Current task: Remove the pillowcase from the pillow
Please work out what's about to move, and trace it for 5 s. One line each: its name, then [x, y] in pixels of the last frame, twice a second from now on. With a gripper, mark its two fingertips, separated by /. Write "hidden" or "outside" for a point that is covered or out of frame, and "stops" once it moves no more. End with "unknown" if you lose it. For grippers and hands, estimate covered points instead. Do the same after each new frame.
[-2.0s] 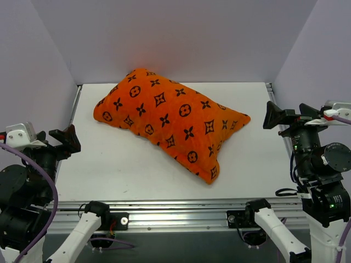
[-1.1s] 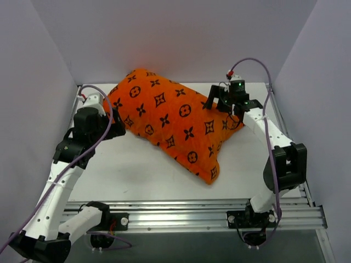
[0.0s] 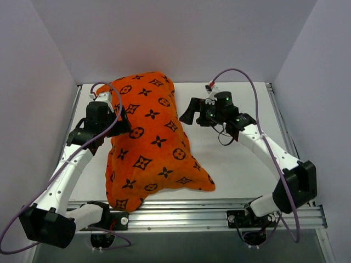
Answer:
orange patterned pillowcase: [149, 142] [153, 139] [159, 134] [190, 143] [191, 142] [178, 139] [159, 136] [142, 129] stops
robot's left gripper: [112, 129]/[131, 124] [118, 142]/[134, 135] [143, 139]/[155, 132] [147, 131]/[160, 123] [123, 143]/[138, 137] [155, 126]/[168, 121] [154, 135]/[154, 135] [130, 127]/[145, 123] [158, 124]/[177, 128] [182, 121]/[200, 129] [176, 119]/[190, 126]
robot's right gripper: [179, 119]/[194, 120] [160, 117]/[171, 119] [168, 105]/[168, 105] [160, 115]/[163, 113] [175, 131]/[187, 127] [199, 143]/[213, 142] [187, 133]/[197, 132] [174, 103]/[186, 102] [208, 118]/[221, 119] [208, 127]/[221, 129] [202, 129]/[213, 131]

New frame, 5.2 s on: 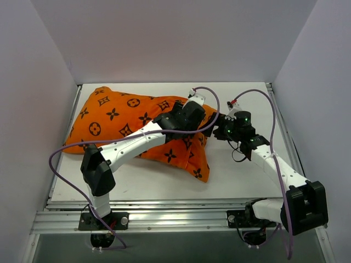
robot's left gripper: [175, 120]/[190, 127] [178, 122]/[195, 130] [183, 121]/[200, 128] [179, 127]/[180, 127] [150, 131]/[150, 131] [156, 136]/[156, 136] [156, 137]/[156, 137] [158, 136]/[158, 136] [157, 134]/[169, 134] [181, 116]/[190, 121] [181, 126]/[196, 135]
robot's right gripper: [200, 129]/[211, 131] [196, 136]/[202, 138] [197, 137]/[197, 137] [199, 138]/[199, 138] [204, 138]/[204, 138] [187, 127]/[200, 126] [173, 139]/[176, 138] [215, 140]/[215, 140] [206, 143]/[206, 143] [204, 140]/[204, 140] [204, 141]/[204, 141]

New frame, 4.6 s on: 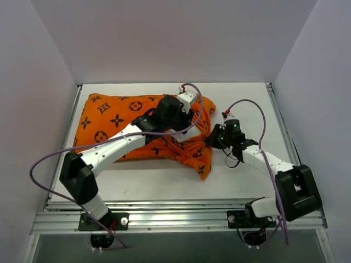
orange patterned pillowcase: [143, 129] [143, 129] [142, 129] [142, 129] [140, 130] [140, 129] [141, 128] [142, 128] [144, 133] [146, 141] [141, 145]
white pillow: [145, 129] [145, 129] [145, 129] [144, 129] [143, 129] [143, 128] [144, 127] [144, 127] [146, 131] [149, 139] [145, 143]
robot's left gripper: [183, 119]/[192, 124] [180, 126]/[196, 135] [186, 129]/[187, 129] [186, 130]/[186, 130] [170, 128]/[170, 128] [175, 128]/[175, 128] [186, 120]/[186, 120] [187, 119]/[187, 119] [186, 120]/[186, 120] [184, 110]/[184, 110] [180, 141]/[180, 141]
robot's right gripper: [204, 140]/[204, 140] [204, 141]/[204, 141] [201, 137]/[203, 138] [190, 122]/[202, 123] [210, 135]/[210, 135] [204, 133]/[211, 136] [197, 130]/[211, 137] [188, 130]/[200, 135] [207, 143]/[207, 143] [208, 149]/[208, 149] [203, 129]/[216, 129]

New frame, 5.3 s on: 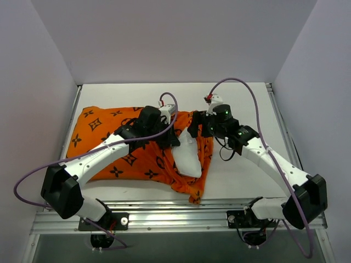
orange patterned pillowcase: [138, 148] [136, 147] [134, 145] [134, 144] [131, 145] [137, 135] [149, 121] [154, 118] [163, 114] [170, 112] [171, 112]
white pillow: [140, 146] [140, 146] [139, 145] [139, 142] [137, 143] [143, 133] [153, 120] [158, 120] [168, 124] [176, 126] [176, 126]
robot's left gripper: [180, 143]/[180, 143] [169, 141]/[169, 141] [165, 144]/[165, 144] [171, 122]/[186, 127] [128, 148]/[145, 143] [145, 120]/[162, 117] [152, 145]/[167, 149] [158, 154]/[158, 154] [152, 138]/[152, 138] [141, 140]/[157, 134] [183, 107]/[198, 118]
robot's right gripper: [189, 128]/[202, 126] [211, 132]/[211, 132] [202, 138]/[202, 138] [209, 122]/[226, 124] [175, 155]/[190, 151] [177, 147]/[177, 147] [177, 138]/[178, 138] [176, 138]/[177, 138] [191, 139]/[191, 139] [197, 156]/[205, 154] [206, 142]/[224, 144]

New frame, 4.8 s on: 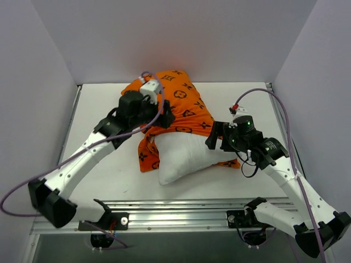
orange patterned pillowcase: [171, 112] [171, 112] [165, 110] [162, 109] [154, 124] [153, 131] [151, 129] [150, 127] [151, 125] [153, 123] [154, 128]
white pillow: [176, 126] [176, 126] [171, 123] [168, 123] [177, 136] [180, 141] [179, 139] [178, 138] [179, 134] [180, 130] [182, 137]
robot's left gripper: [158, 112]/[176, 117] [196, 116]/[203, 125] [194, 120]/[194, 120] [181, 110]/[181, 110] [156, 96]/[156, 96] [166, 103]/[166, 103] [148, 92]/[166, 91] [123, 143]/[139, 137] [132, 152]/[145, 146] [140, 146]/[151, 140] [141, 136]/[141, 136]
robot's right gripper: [207, 142]/[224, 143] [206, 142]/[223, 147] [190, 141]/[207, 146] [190, 139]/[190, 139] [221, 135]/[221, 135] [218, 145]/[220, 145] [196, 136]/[215, 130] [167, 164]/[182, 149] [178, 152]/[178, 151] [180, 144]/[180, 144] [183, 143]/[183, 143]

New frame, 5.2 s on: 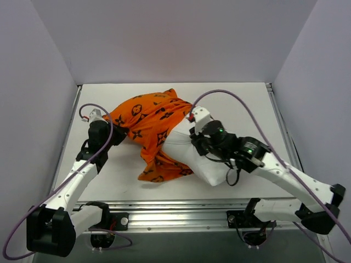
orange patterned pillowcase: [154, 130] [156, 130] [146, 130] [141, 129] [141, 129] [137, 129] [138, 129] [149, 128] [126, 134] [122, 136] [125, 135]
white pillow: [183, 139] [186, 147] [178, 149] [174, 148] [174, 149] [171, 151] [173, 151] [196, 151] [175, 134] [172, 132] [172, 131]
robot's left gripper: [128, 128]/[128, 128] [127, 122]/[127, 122] [99, 124]/[112, 116] [159, 96]/[177, 103] [168, 103]/[183, 112] [169, 111]/[182, 120] [173, 116]/[173, 116] [144, 98]/[144, 98] [127, 96]/[133, 95] [121, 94]/[140, 92] [110, 139]/[129, 135]
robot's right gripper: [193, 141]/[194, 140] [209, 155]/[209, 154] [165, 170]/[172, 162] [197, 125]/[213, 120] [185, 136]/[195, 134] [185, 137]/[185, 137] [189, 137]/[189, 137] [213, 133]/[213, 133] [222, 133]/[222, 133] [175, 143]/[190, 131] [166, 151]/[174, 133]

